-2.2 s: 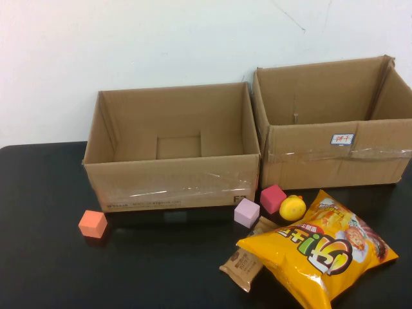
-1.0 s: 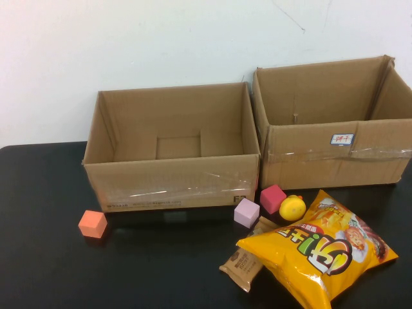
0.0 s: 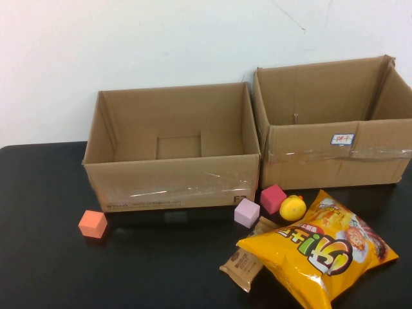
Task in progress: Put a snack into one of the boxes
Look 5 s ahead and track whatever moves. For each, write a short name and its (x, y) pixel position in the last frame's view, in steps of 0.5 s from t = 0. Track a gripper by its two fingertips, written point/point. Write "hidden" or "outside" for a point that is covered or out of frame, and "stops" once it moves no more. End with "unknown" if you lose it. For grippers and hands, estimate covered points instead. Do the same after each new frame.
yellow chip bag: (320, 250) (320, 250) (320, 250) (320, 250) (320, 250) (320, 250) (323, 248) (333, 245) (344, 246) (350, 245) (349, 262)
robot's right gripper: outside outside outside outside outside (316, 280)/(338, 253) (286, 273)/(308, 240) (295, 270)/(310, 239) (312, 265)/(313, 264) (337, 241)/(338, 240) (348, 215)/(349, 215)

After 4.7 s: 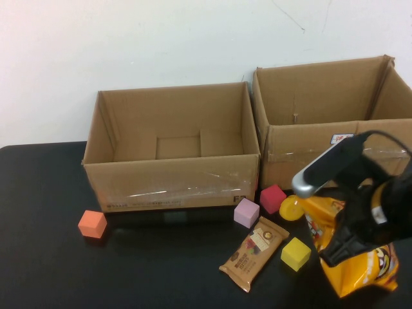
yellow chip bag: (351, 243) (348, 274) (346, 293) (346, 290) (346, 281) (356, 286) (358, 282) (321, 211) (252, 118) (187, 96) (183, 147)
robot's right gripper: (342, 227)/(343, 226) (337, 225)/(338, 224) (309, 288)/(342, 265) outside/(315, 278) (302, 302)/(311, 286) (337, 294)/(337, 293) (340, 262)/(340, 262) (311, 182)/(311, 182) (238, 76)/(238, 75) (181, 65)/(182, 65) (179, 85)/(192, 77)

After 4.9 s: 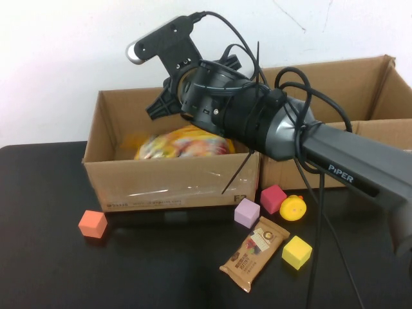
brown wrapped snack bar: (254, 254) (254, 254) (254, 254) (254, 254) (254, 254) (254, 254) (254, 254) (254, 254) (254, 254) (258, 257) (264, 271)
robot's left gripper: outside outside outside (71, 266)/(71, 266) (100, 204)/(100, 204) (74, 235)/(74, 235) outside outside outside stops
robot's right gripper: (180, 85)/(191, 78) (216, 78)/(217, 77) (323, 130)/(323, 130) (403, 237)/(403, 237) outside (337, 230)/(341, 229) (271, 214)/(275, 214) (271, 226)/(275, 226) (243, 240)/(266, 248) (244, 249)/(267, 254) (246, 271)/(269, 268)

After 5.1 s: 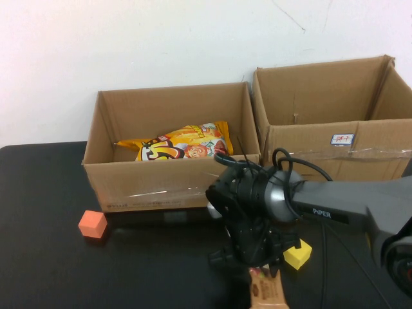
brown wrapped snack bar: (265, 274) (277, 274) (233, 245) (273, 169) (313, 94) (337, 48) hidden hidden hidden hidden hidden
robot's right gripper: (251, 276)/(271, 271) (271, 282)/(279, 278) (230, 243)/(231, 243) (216, 222)/(217, 221) (298, 91)/(300, 90) (337, 66)/(341, 66) (338, 70)/(343, 70) (403, 40)/(403, 40) outside outside outside

